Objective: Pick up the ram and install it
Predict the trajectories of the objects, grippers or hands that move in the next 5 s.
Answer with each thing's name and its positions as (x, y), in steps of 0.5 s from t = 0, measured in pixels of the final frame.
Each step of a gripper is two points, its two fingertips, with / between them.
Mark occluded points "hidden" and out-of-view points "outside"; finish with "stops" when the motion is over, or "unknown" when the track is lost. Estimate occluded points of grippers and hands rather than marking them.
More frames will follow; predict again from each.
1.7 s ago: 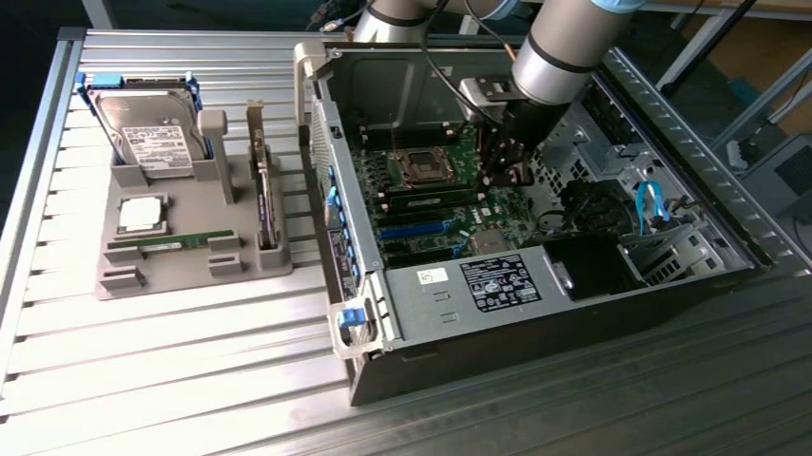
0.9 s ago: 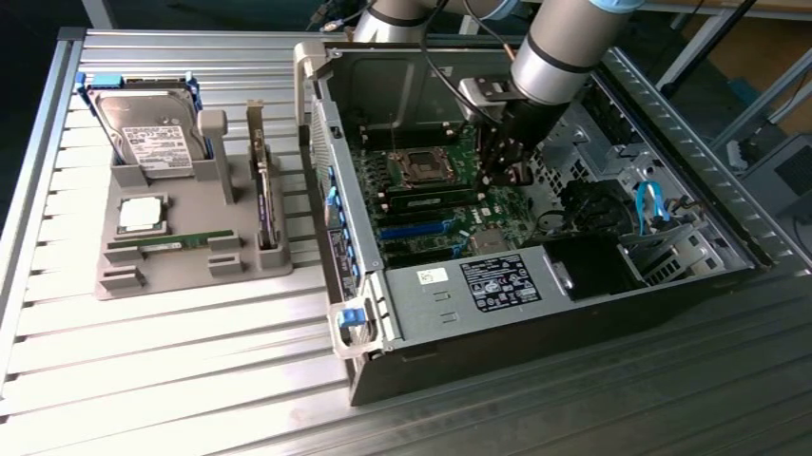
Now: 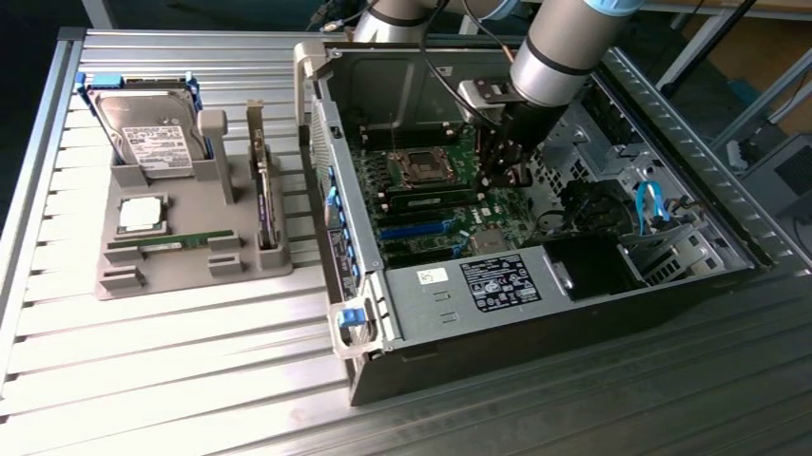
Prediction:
black robot gripper: (475, 193)/(480, 191) (475, 193)/(480, 191) (475, 193)/(480, 191) (475, 193)/(480, 192) (475, 194)/(480, 193) (475, 191)/(480, 189) (476, 187)/(481, 186) (475, 186)/(480, 185) (474, 185)/(479, 183) (466, 184)/(471, 182) (450, 185)/(455, 184)

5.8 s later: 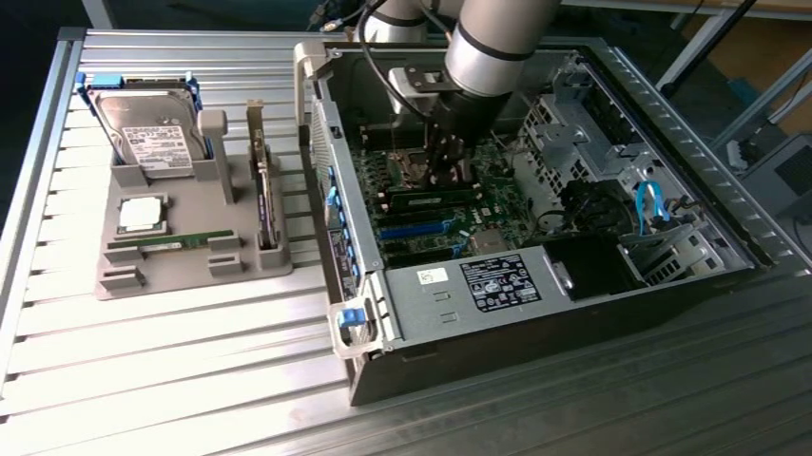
black robot gripper: (426, 187)/(431, 186) (416, 188)/(421, 187) (412, 189)/(417, 187) (412, 190)/(417, 188) (411, 191)/(416, 189) stops

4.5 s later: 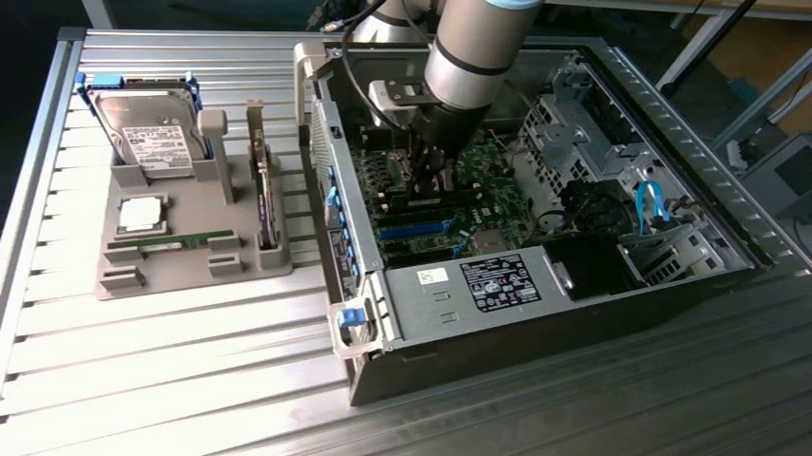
black robot gripper: (410, 195)/(415, 194) (410, 196)/(415, 195) (410, 196)/(415, 195) (410, 196)/(415, 195) (410, 194)/(415, 193) (411, 192)/(416, 191) (412, 190)/(417, 189) (412, 188)/(417, 187) (413, 182)/(419, 181) (416, 175)/(421, 174) (419, 164)/(424, 163)

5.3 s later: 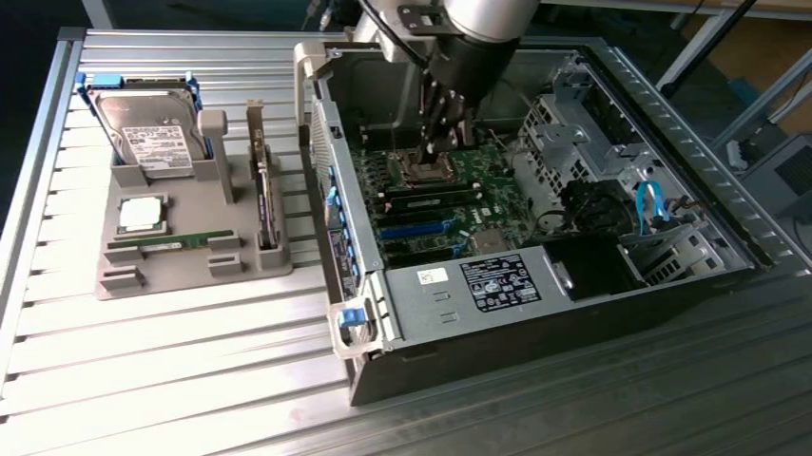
black robot gripper: (421, 158)/(426, 157) (423, 152)/(428, 151) (425, 146)/(430, 145) (427, 140)/(432, 139) (435, 138)/(440, 137) (447, 137)/(452, 136) (455, 137)/(460, 136) stops

